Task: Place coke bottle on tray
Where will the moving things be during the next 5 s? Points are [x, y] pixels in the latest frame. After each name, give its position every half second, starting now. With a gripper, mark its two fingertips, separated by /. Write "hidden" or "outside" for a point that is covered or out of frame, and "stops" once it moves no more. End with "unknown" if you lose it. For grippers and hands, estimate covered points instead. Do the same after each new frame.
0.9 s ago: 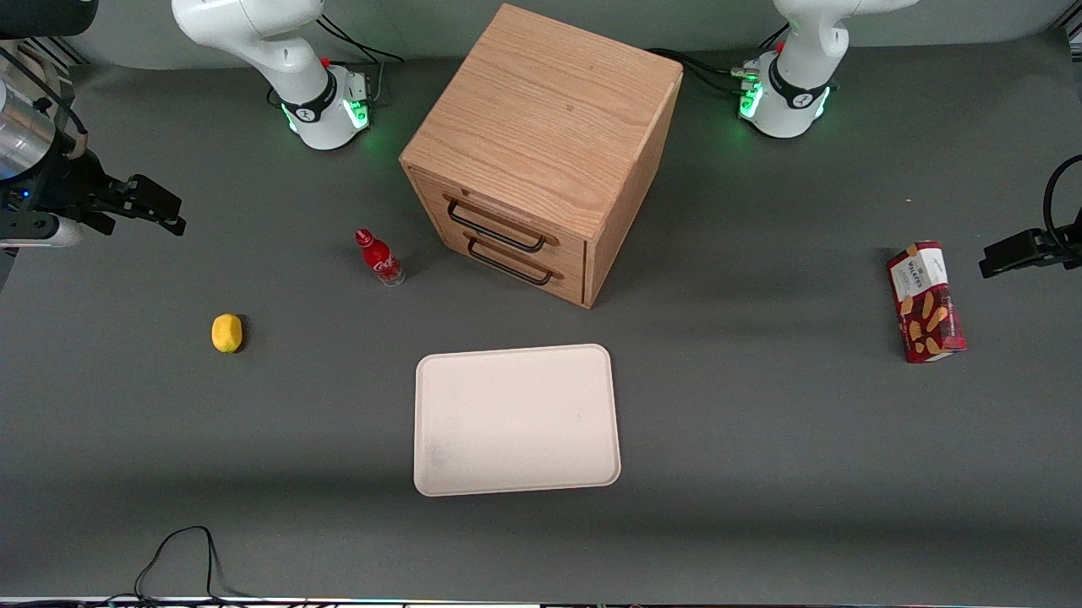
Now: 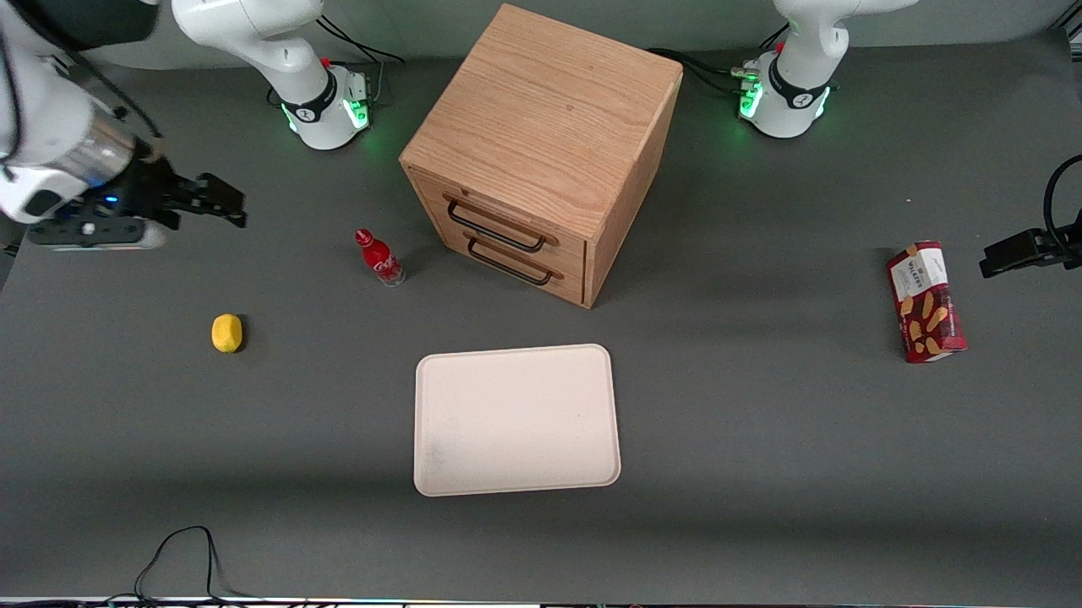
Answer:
red coke bottle: [380, 258] [380, 258] [380, 258] [380, 258] [380, 258] [380, 258] [380, 258] [368, 262] [347, 297] [353, 347] [383, 393]
gripper: [182, 224]/[243, 222] [290, 239]/[342, 238] [316, 244]/[363, 243] [332, 246]/[377, 244] [340, 250]/[385, 248] [353, 246]/[385, 243] [361, 247]/[378, 245] [347, 241]/[366, 239] [309, 268]/[333, 264] [339, 370]/[363, 366] [381, 431]/[402, 427]

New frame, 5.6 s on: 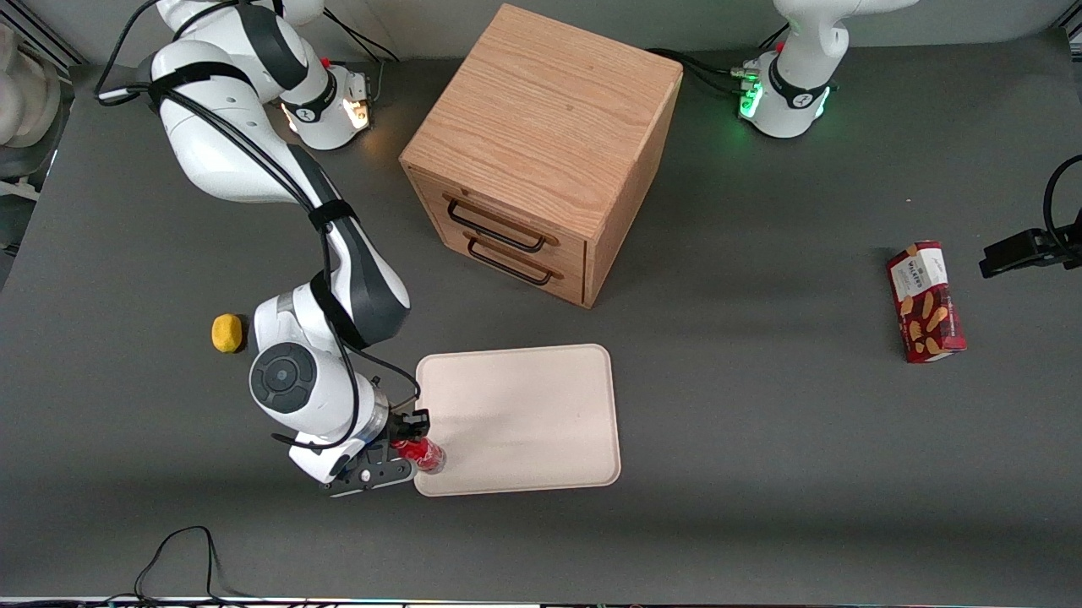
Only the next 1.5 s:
gripper: [396, 443]/[416, 438] [401, 449]/[425, 444] [374, 451]/[428, 439] [239, 346]/[297, 345]

